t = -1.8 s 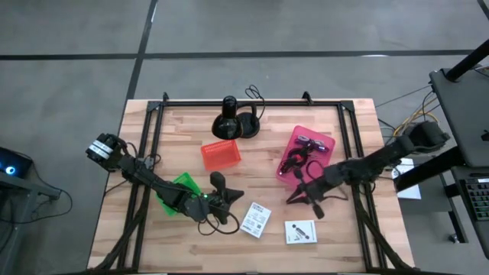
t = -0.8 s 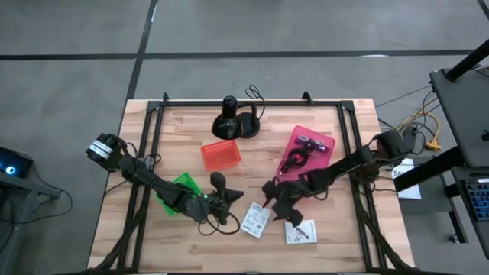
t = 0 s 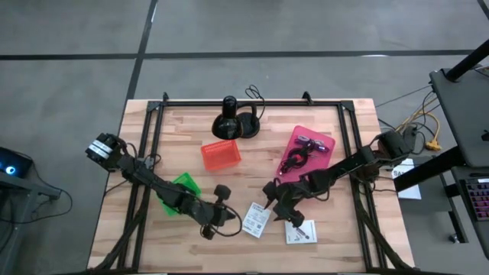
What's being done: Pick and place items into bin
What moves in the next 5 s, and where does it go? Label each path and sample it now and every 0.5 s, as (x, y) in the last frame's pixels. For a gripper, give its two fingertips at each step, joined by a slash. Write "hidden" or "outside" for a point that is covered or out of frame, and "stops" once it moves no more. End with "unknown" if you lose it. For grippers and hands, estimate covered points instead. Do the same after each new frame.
white box with barcode label: (256, 220) (256, 220) (256, 220) (260, 219) (262, 217) (261, 215) (261, 213) (261, 211) (260, 208) (258, 199) (255, 191)
robot's left gripper: (236, 218)/(236, 218) (244, 221)/(244, 221) (248, 218)/(248, 218) (253, 217)/(253, 217) (253, 217)/(253, 217) (252, 217)/(252, 217) (253, 217)/(252, 217) (253, 216)/(252, 216) (249, 210)/(249, 210) (247, 199)/(247, 199) (238, 192)/(238, 192)
robot's right gripper: (273, 220)/(265, 210) (273, 220)/(265, 210) (275, 223)/(267, 213) (275, 220)/(267, 211) (273, 218)/(265, 210) (270, 214)/(264, 207) (265, 215)/(261, 210) (263, 213)/(262, 211) (263, 208)/(262, 207) (262, 199)/(261, 198) (257, 193)/(257, 192)

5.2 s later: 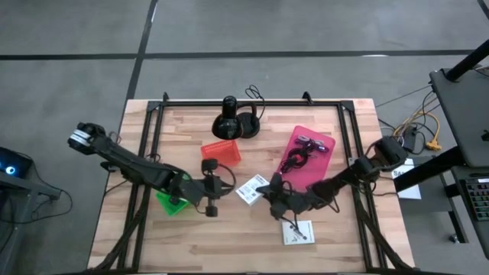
white box with barcode label: (253, 189) (250, 185) (241, 175) (231, 171) (224, 164) (220, 156) (219, 154) stops
robot's left gripper: (234, 187)/(234, 187) (216, 179)/(216, 179) (212, 177)/(212, 177) (203, 182)/(203, 182) (194, 179)/(194, 179) stops
robot's right gripper: (256, 191)/(256, 190) (252, 186)/(252, 185) (244, 176)/(244, 175) (235, 172)/(235, 171) (226, 164)/(226, 163) (223, 156)/(223, 155) stops

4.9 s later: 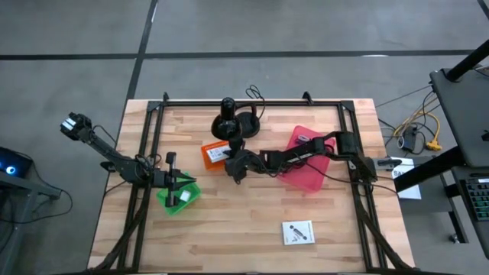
robot's left gripper: (195, 179)/(195, 179) (195, 179)/(195, 179) (196, 181)/(196, 181) (196, 180)/(196, 181) (196, 180)/(196, 181) (196, 180)/(196, 181) (196, 180)/(196, 181) (196, 180)/(196, 181) (196, 180)/(196, 181) (198, 183)/(198, 183) (203, 189)/(203, 189)
robot's right gripper: (224, 154)/(224, 152) (222, 153)/(222, 150) (222, 155)/(221, 150) (222, 156)/(221, 151) (220, 161)/(219, 156) (230, 153)/(230, 149) (247, 177)/(245, 171) (278, 190)/(277, 184) (306, 209)/(304, 202) (320, 222)/(317, 216) (325, 223)/(324, 218)

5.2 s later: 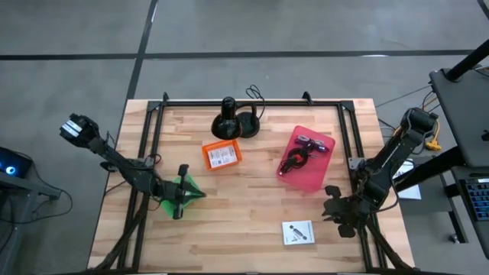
robot's left gripper: (206, 196)/(206, 196) (225, 210)/(225, 210) (237, 213)/(237, 215) (253, 207)/(251, 215) (266, 217)/(263, 223) (271, 225)/(267, 231) (271, 235)/(266, 240) (282, 235)/(277, 238) (284, 236)/(277, 238) (286, 234)/(278, 237) (284, 230)/(276, 233)
robot's right gripper: (323, 221)/(323, 218) (320, 228)/(320, 228) (317, 238)/(317, 238) (320, 228)/(320, 228) (320, 226)/(320, 226) (320, 226)/(320, 226) (316, 231)/(316, 231) (317, 232)/(317, 232) (317, 235)/(317, 235) (315, 236)/(315, 236) (307, 236)/(307, 236)

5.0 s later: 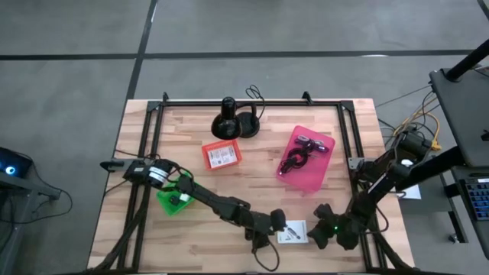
robot's right gripper: (307, 236)/(307, 236) (310, 237)/(310, 237) (307, 235)/(307, 235) (306, 234)/(306, 234) (306, 234)/(306, 234) (306, 237)/(306, 237) (310, 248)/(310, 248) (305, 238)/(305, 238) (309, 244)/(309, 244) (312, 242)/(312, 242) (310, 250)/(310, 250)

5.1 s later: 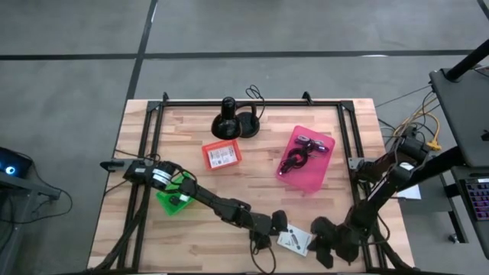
robot's left gripper: (288, 230)/(281, 233) (289, 229)/(281, 233) (288, 230)/(281, 233) (287, 238)/(280, 240) (290, 239)/(282, 241) (289, 233)/(282, 236) (284, 230)/(276, 234) (282, 227)/(274, 231) (277, 230)/(269, 233) stops
robot's right gripper: (308, 250)/(308, 250) (306, 250)/(306, 250) (310, 251)/(310, 251) (310, 250)/(310, 250) (308, 249)/(308, 249) (311, 253)/(311, 253) (316, 252)/(316, 252) (307, 247)/(307, 247) (300, 242)/(300, 242) (302, 248)/(302, 248) (301, 244)/(301, 244)

